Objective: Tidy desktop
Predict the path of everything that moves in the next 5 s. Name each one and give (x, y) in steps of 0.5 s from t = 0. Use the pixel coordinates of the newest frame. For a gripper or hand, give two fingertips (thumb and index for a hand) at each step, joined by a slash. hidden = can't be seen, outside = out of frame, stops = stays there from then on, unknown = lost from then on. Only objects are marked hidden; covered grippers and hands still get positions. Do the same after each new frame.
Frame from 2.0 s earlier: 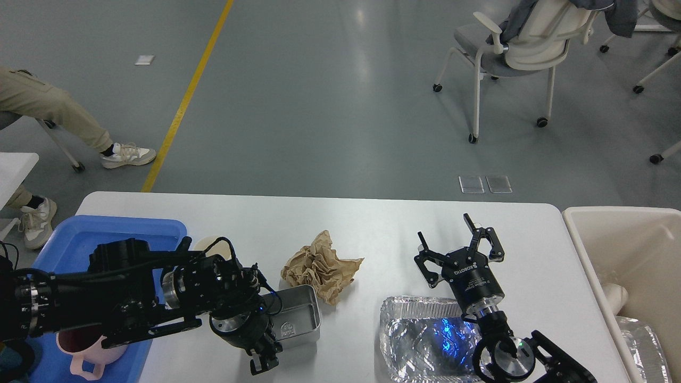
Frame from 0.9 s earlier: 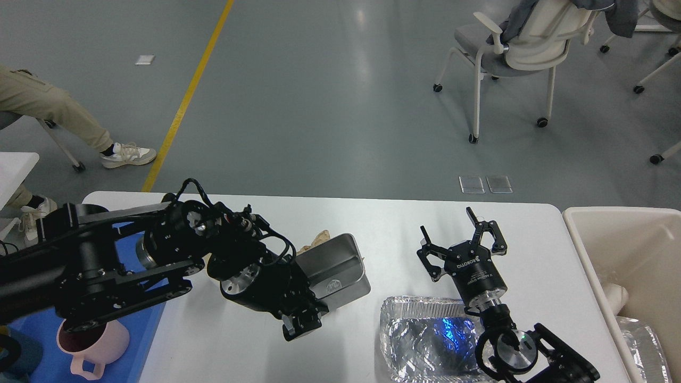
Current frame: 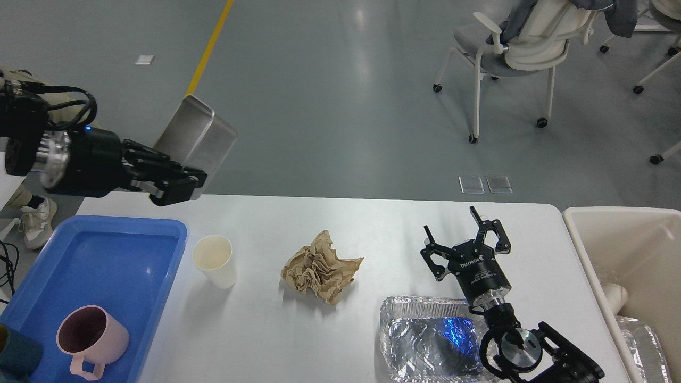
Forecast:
small steel tray: (195, 144) (80, 131) (41, 161) (5, 194) (46, 271) (72, 300) stops
robot's left gripper: (183, 175)/(182, 174) (104, 163)/(101, 161) (74, 184)/(72, 183) (19, 203)/(16, 203) (24, 242)/(22, 242) (37, 258)/(33, 258) (37, 179)/(9, 198) outside (15, 101)/(60, 132) (80, 132)/(122, 159) (106, 149)/(140, 181)
robot's right gripper: (467, 204)/(425, 222) (467, 203)/(425, 221) (466, 204)/(425, 222) (467, 205)/(426, 223) (466, 206)/(425, 224) (467, 207)/(426, 225) (466, 209)/(425, 227) (468, 212)/(427, 230) (481, 214)/(440, 231) (487, 217)/(446, 233) (502, 210)/(459, 224)

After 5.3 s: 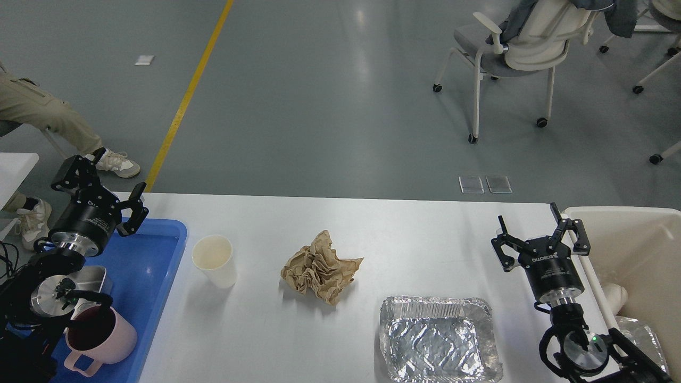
aluminium foil tray: (439, 339) (439, 339) (439, 339) (439, 339) (439, 339) (439, 339) (439, 339) (439, 339) (439, 339) (429, 339) (419, 337)
robot's left gripper: (106, 149)/(143, 181) (122, 144)/(166, 171) (122, 147)/(166, 174) (133, 151)/(176, 178) (138, 150)/(180, 177) (138, 153)/(179, 180) (133, 155)/(175, 182) (119, 152)/(162, 180) stops
robot's right gripper: (550, 199)/(503, 211) (625, 185)/(569, 195) outside/(622, 170) (661, 161)/(647, 208) (672, 201)/(680, 244) outside (635, 233)/(654, 267) (510, 314)/(538, 332) (468, 334)/(496, 346) (443, 331)/(471, 343) (432, 337)/(460, 350)

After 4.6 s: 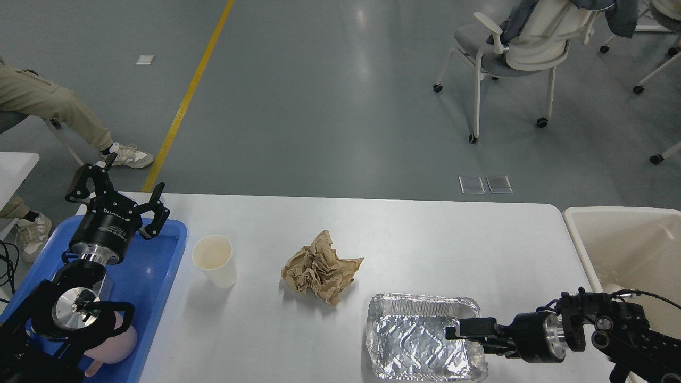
aluminium foil tray: (426, 338) (418, 336) (410, 334) (410, 334) (424, 303) (457, 262) (474, 215) (437, 194) (392, 188) (379, 187) (374, 184)
human hand on the left: outside outside outside (15, 132)/(23, 139) (34, 133)/(44, 143) (46, 135)/(56, 144) (49, 136)/(55, 144) (50, 135)/(53, 142) (47, 131)/(49, 138) (37, 128)/(40, 134) (24, 125)/(28, 132)
human hand on the right: outside outside (1, 127)/(5, 133) (12, 129)/(21, 135) (35, 127)/(42, 133) (48, 127)/(53, 133) (48, 131)/(54, 137) (48, 132)/(53, 138) (45, 125)/(49, 131) (35, 117)/(39, 122) (25, 114)/(28, 119)
robot's left gripper: (119, 156)/(161, 183) (116, 155)/(159, 182) (111, 154)/(155, 180) (106, 152)/(151, 179) (109, 150)/(153, 177) (111, 149)/(155, 176) (115, 152)/(158, 179) (114, 158)/(157, 185) (107, 165)/(148, 193) (100, 156)/(132, 191) (77, 213)/(83, 254)
robot's right gripper: (442, 332)/(469, 344) (428, 336)/(455, 350) (426, 342)/(443, 350) (436, 359)/(436, 359) (444, 326)/(444, 326) (481, 278)/(481, 278) (510, 224)/(510, 224) (468, 210)/(468, 210) (414, 209)/(414, 209) stops

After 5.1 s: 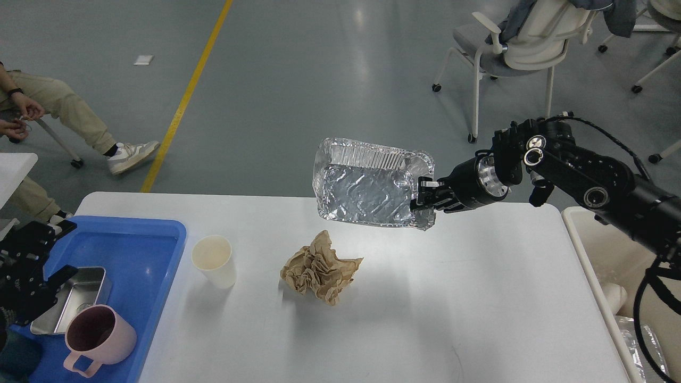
human hand on the left: (21, 124)/(26, 132) (19, 124)/(24, 130) (26, 122)/(32, 128) (36, 119)/(46, 129) (44, 129)/(52, 137) (44, 132)/(49, 137) (43, 131)/(46, 136) (48, 133)/(50, 138) (22, 103)/(33, 110) (33, 106)/(46, 112) (34, 122)/(41, 128)
human hand on the right: (23, 114)/(27, 119) (22, 119)/(27, 124) (27, 121)/(35, 128) (34, 126)/(42, 134) (47, 131)/(53, 138) (48, 129)/(52, 136) (50, 127)/(54, 134) (57, 133)/(62, 139) (61, 139)/(69, 144) (40, 141)/(44, 150) (39, 136)/(40, 145)
robot's left gripper: (71, 226)/(70, 267) (21, 218)/(3, 254) (10, 193)/outside outside outside (101, 191)/(61, 189) (155, 230)/(120, 210) (183, 233)/(153, 210) (211, 237)/(182, 215) (210, 247)/(189, 229) (208, 243)/(208, 243)

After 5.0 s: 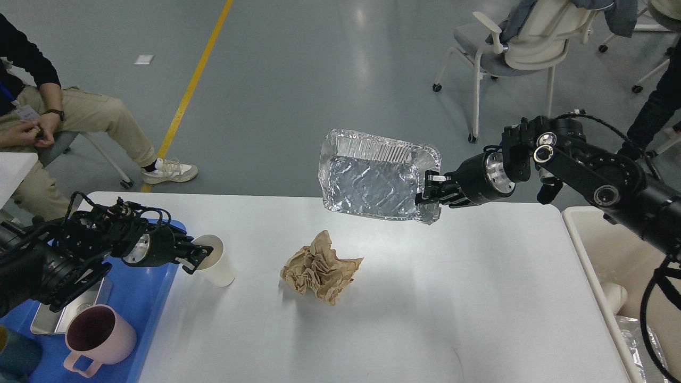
aluminium foil tray: (380, 177) (381, 178) (382, 181) (381, 183) (374, 181) (365, 181) stops
white paper cup: (214, 261) (193, 258) (147, 214) (98, 115) (128, 59) (297, 89) (357, 138) (359, 160) (384, 178) (387, 183) (389, 181)
human hand on the left: (34, 123)/(40, 130) (44, 132)/(47, 138) (44, 133)/(48, 138) outside (44, 136)/(51, 142) (39, 139)/(44, 146) outside outside outside outside (48, 134)/(51, 141)
human hand on the right: (39, 135)/(39, 145) (45, 135)/(48, 143) (45, 134)/(49, 141) outside (57, 133)/(58, 139) (51, 136)/(51, 144) outside outside outside outside (49, 134)/(53, 141)
robot's left gripper: (209, 244)/(209, 244) (207, 249)/(207, 249) (137, 220)/(136, 220) (87, 108)/(86, 109) (107, 54)/(107, 55) (281, 66)/(279, 65) (359, 133)/(357, 130) (366, 147)/(341, 120) (370, 122)/(339, 103) (204, 73)/(178, 98) (135, 152)/(110, 181)
robot's right gripper: (415, 199)/(415, 199) (416, 201)/(416, 201) (418, 204)/(418, 204) (417, 204)/(417, 204) (411, 203)/(411, 203) (400, 203)/(400, 203) (399, 196)/(399, 196) stops

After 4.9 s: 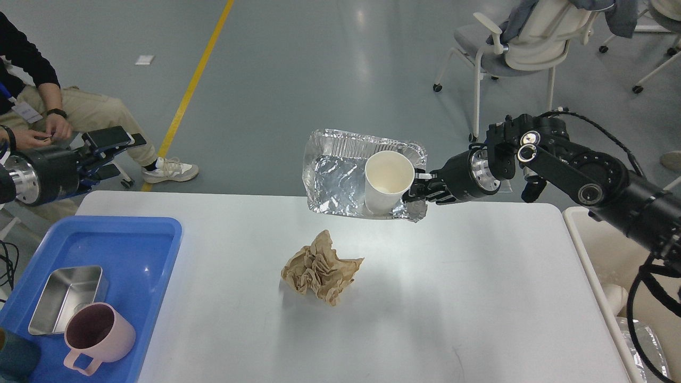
crumpled brown paper: (320, 269) (320, 269) (320, 269) (320, 269) (320, 269) (320, 269) (320, 267) (317, 263) (314, 259) (263, 247) (191, 252)
human hand on the left: (48, 134)/(51, 141) (48, 133)/(51, 140) (48, 130)/(51, 136) (47, 130)/(51, 137) (49, 134)/(53, 141) (51, 137)/(55, 145) (47, 136)/(51, 144) (36, 131)/(41, 139) (26, 126)/(30, 133) (28, 128)/(32, 135) (41, 135)/(46, 142)
human hand on the right: (49, 133)/(53, 140) (50, 137)/(52, 146) (52, 136)/(54, 144) (52, 136)/(55, 143) (51, 137)/(55, 145) (50, 138)/(56, 148) (51, 139)/(59, 149) (55, 141)/(63, 148) (58, 143)/(68, 147) (55, 143)/(63, 148) (51, 142)/(55, 150)
robot's left gripper: (140, 143)/(116, 171) (125, 198)/(101, 228) (71, 199)/(45, 232) (152, 194)/(118, 204) (256, 239)/(232, 208) (314, 260)/(297, 225) (321, 272)/(302, 240) (308, 263)/(306, 260) (301, 267)/(301, 267) (254, 258)/(253, 258) (184, 270)/(183, 269)

